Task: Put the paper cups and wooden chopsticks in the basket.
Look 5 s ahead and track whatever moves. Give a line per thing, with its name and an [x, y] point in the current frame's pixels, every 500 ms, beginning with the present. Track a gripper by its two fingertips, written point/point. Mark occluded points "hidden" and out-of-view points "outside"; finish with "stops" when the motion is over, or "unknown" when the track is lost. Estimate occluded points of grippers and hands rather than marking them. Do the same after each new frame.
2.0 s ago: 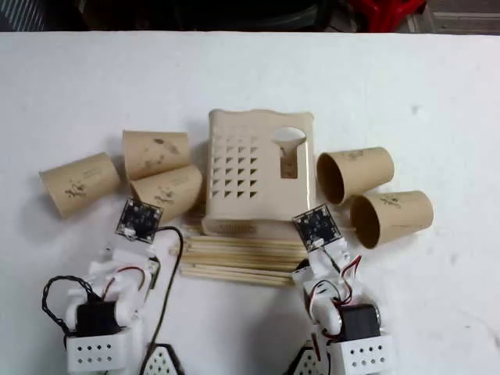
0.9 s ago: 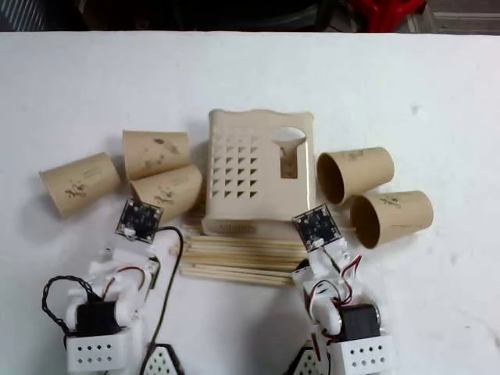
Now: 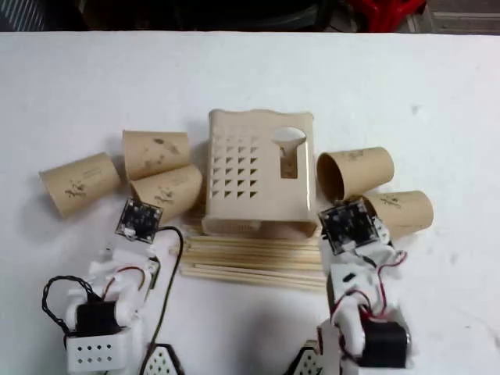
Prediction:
beige plastic basket: [260, 173] [260, 173] [260, 173] [259, 172] [258, 154] [267, 106] [277, 87] [280, 96] [274, 110] [269, 111] [266, 103]
brown paper cup: [155, 154] [155, 154] [155, 154] [155, 153] [155, 147] [152, 133] stops
brown paper cup: [167, 194] [167, 194] [167, 194] [166, 193] [161, 187] [154, 174] stops
left gripper: [134, 239]/[142, 241] [134, 239]/[142, 241] [134, 239]/[142, 241] [134, 239]/[142, 241] [134, 239]/[142, 242] [134, 239]/[143, 242] [93, 228]/[103, 231] [92, 203]/[103, 206] [150, 158]/[162, 165] [187, 139]/[198, 146] [210, 135]/[218, 141]
right gripper: [337, 238]/[348, 235] [315, 177]/[349, 172] [274, 137]/[320, 133] [276, 137]/[314, 135] [289, 127]/[312, 122] [306, 87]/[325, 86] [325, 68]/[345, 66] [331, 70]/[351, 65] [321, 83]/[341, 79] [314, 92]/[333, 89] [307, 100]/[326, 98]

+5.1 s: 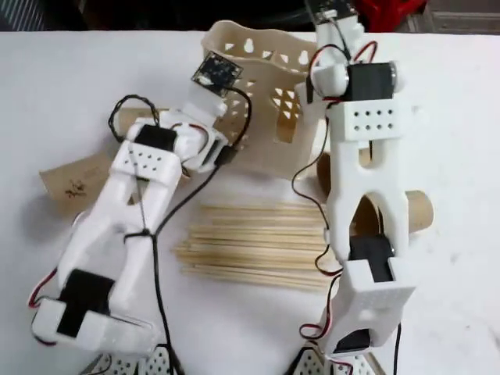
beige plastic basket: [266, 102] [260, 114] [257, 124] [258, 130] [262, 130] [261, 130] [254, 129] [251, 124] stops
left gripper: [214, 134]/[223, 140] [209, 137]/[217, 142] [202, 137]/[211, 141] [191, 125]/[201, 130] [153, 102]/[164, 105] [190, 102]/[200, 105] [192, 100]/[205, 102] [190, 99]/[207, 101] [171, 89]/[192, 92] [137, 100]/[157, 102] [126, 153]/[147, 157]
right gripper: [306, 102]/[325, 99] [295, 131]/[314, 125] [285, 154]/[305, 144] [281, 150]/[306, 139] [281, 156]/[308, 145] [281, 156]/[308, 145] [275, 156]/[305, 144] [287, 178]/[317, 167] [288, 200]/[315, 187] [296, 209]/[321, 199] [325, 216]/[349, 216]

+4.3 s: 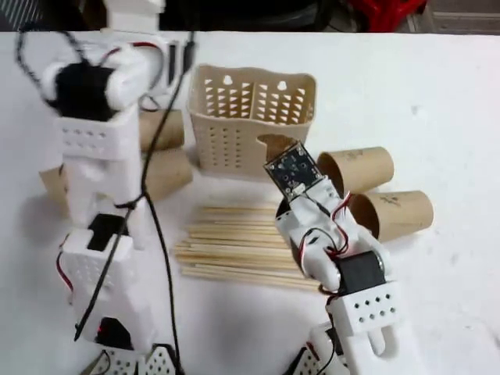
brown paper cup: [391, 217] [391, 217] [391, 217] [391, 217] [399, 221] [404, 218] [407, 187] [357, 117] [322, 110] [287, 103] [288, 95]
left gripper: [141, 78]/[161, 80] [130, 132]/[151, 135] [120, 186]/[141, 189] [115, 219]/[139, 223] [115, 219]/[139, 223] [117, 219]/[141, 224] [121, 219]/[145, 225] [122, 219]/[145, 225] [125, 219]/[148, 226] stops
right gripper: [284, 206]/[310, 192] [313, 213]/[338, 209] [342, 220]/[365, 226] [359, 223]/[380, 234] [377, 224]/[392, 234] [399, 217]/[409, 224] [420, 183]/[433, 187] [371, 125]/[387, 127] [336, 116]/[353, 116] [302, 107]/[319, 105] [295, 87]/[322, 88]

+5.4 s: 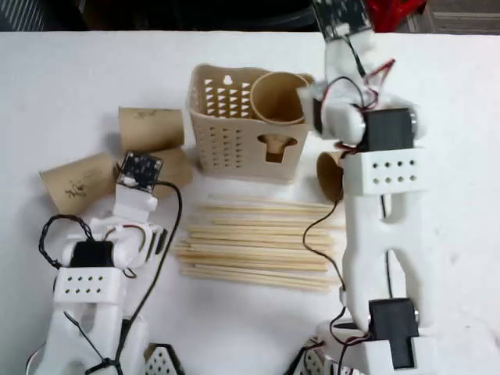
brown paper cup: [355, 173] [355, 173] [358, 170] [362, 167] [351, 150] [331, 125] [308, 101] [284, 94] [282, 82] [281, 98] [287, 102]
right gripper: [301, 105]/[328, 102] [342, 162]/[370, 153] [349, 165]/[371, 158] [356, 167]/[372, 164] [352, 154]/[367, 151] [342, 131]/[358, 128] [328, 109]/[345, 105] [303, 99]/[320, 95] [300, 81]/[316, 80] [299, 90]/[322, 88] [295, 111]/[320, 105]

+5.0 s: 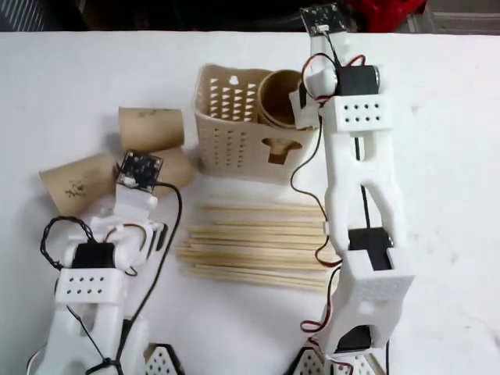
brown paper cup: [80, 184] [80, 184] [80, 184] [80, 184] [82, 177] [86, 168] [89, 160] [92, 156] [93, 155] [84, 148] hidden
brown paper cup: [151, 130] [151, 130] [151, 130] [151, 130] [152, 128] [153, 126] [154, 124] [153, 114] [153, 109] stops
brown paper cup: [155, 176] [155, 176] [155, 176] [155, 176] [156, 174] [157, 173] [159, 171] [159, 159] [159, 154] [159, 156] [159, 159]
left gripper: [128, 220]/[151, 227] [115, 202]/[140, 208] [55, 192]/[85, 188] [44, 190]/[77, 180] [51, 178]/[89, 166] [58, 163]/[102, 150] [65, 148]/[115, 133] [84, 142]/[136, 135] [94, 141]/[132, 138] [91, 135]/[105, 134] [64, 90]/[79, 87]
right gripper: [295, 111]/[320, 105] [304, 99]/[331, 96] [314, 143]/[344, 140] [311, 217]/[337, 208] [312, 237]/[334, 227] [315, 242]/[334, 234] [317, 247]/[334, 240] stops

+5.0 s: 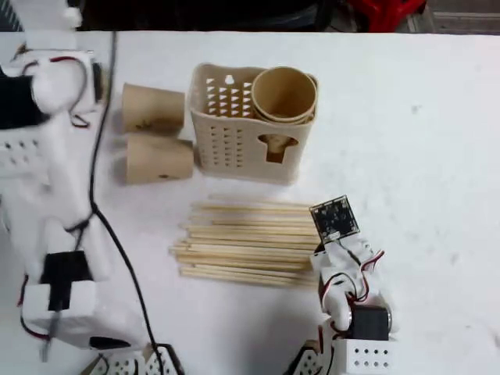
brown paper cup: hidden hidden [264, 70] [275, 83] [284, 92] stops
left gripper: [64, 90]/[79, 87] [146, 91]/[159, 92] [229, 91]/[239, 97] [254, 96]/[264, 103] [260, 100]/[274, 110] [226, 94]/[248, 108] [162, 87]/[189, 94] [124, 93]/[159, 85] [108, 106]/[146, 90] [116, 106]/[150, 90] [116, 103]/[137, 92]

